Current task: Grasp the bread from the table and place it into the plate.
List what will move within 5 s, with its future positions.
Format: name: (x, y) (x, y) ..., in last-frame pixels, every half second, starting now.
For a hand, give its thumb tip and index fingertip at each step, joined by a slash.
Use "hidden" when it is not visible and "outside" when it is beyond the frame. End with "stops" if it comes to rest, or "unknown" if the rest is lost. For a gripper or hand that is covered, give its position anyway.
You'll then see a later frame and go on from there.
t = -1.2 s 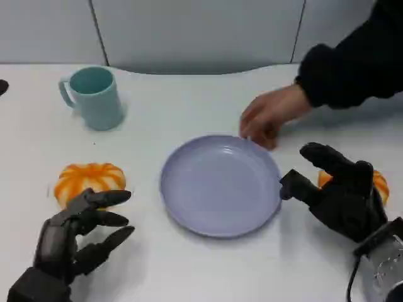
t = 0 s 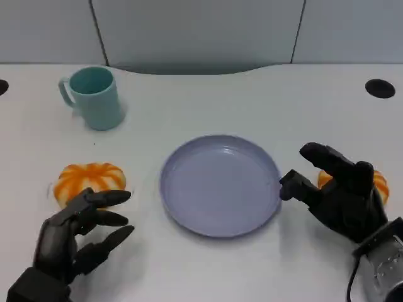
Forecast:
orange striped ring bread: (90, 189) (90, 189) (90, 189) (90, 189) (90, 189) (92, 188) (94, 187) (101, 177) (116, 136) (173, 116) (204, 130)
left robot hand: (133, 228)/(130, 194) (133, 227)/(131, 186) (133, 225)/(133, 178) (121, 215)/(117, 157) (107, 203)/(97, 134) (98, 209)/(88, 157) (99, 209)/(94, 163) (103, 200)/(103, 159) (119, 165)/(119, 121) (173, 148)/(177, 101) (205, 158)/(211, 101)
right robot hand: (283, 194)/(302, 150) (283, 195)/(301, 151) (282, 196)/(300, 152) (282, 196)/(300, 152) (282, 196)/(300, 152) (285, 203)/(303, 159) (286, 205)/(303, 162) (286, 205)/(303, 163) (284, 203)/(301, 160) (281, 199)/(297, 156) (279, 195)/(296, 152)

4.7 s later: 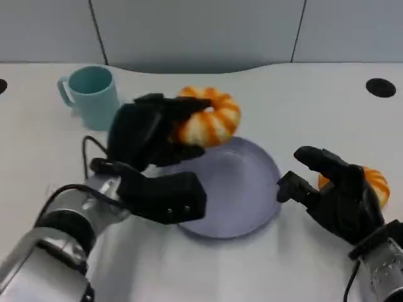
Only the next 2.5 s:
orange striped ring bread: (205, 117) (203, 139) (201, 161) (198, 185) stops
left robot hand: (203, 151)/(210, 103) (207, 162)/(212, 101) (210, 173)/(213, 99) (188, 178)/(188, 98) (136, 193)/(137, 114) (106, 258)/(106, 164)
right robot hand: (280, 198)/(295, 154) (278, 194)/(296, 151) (276, 190)/(296, 148) (273, 189)/(294, 147) (270, 189)/(290, 147) (275, 188)/(295, 146)

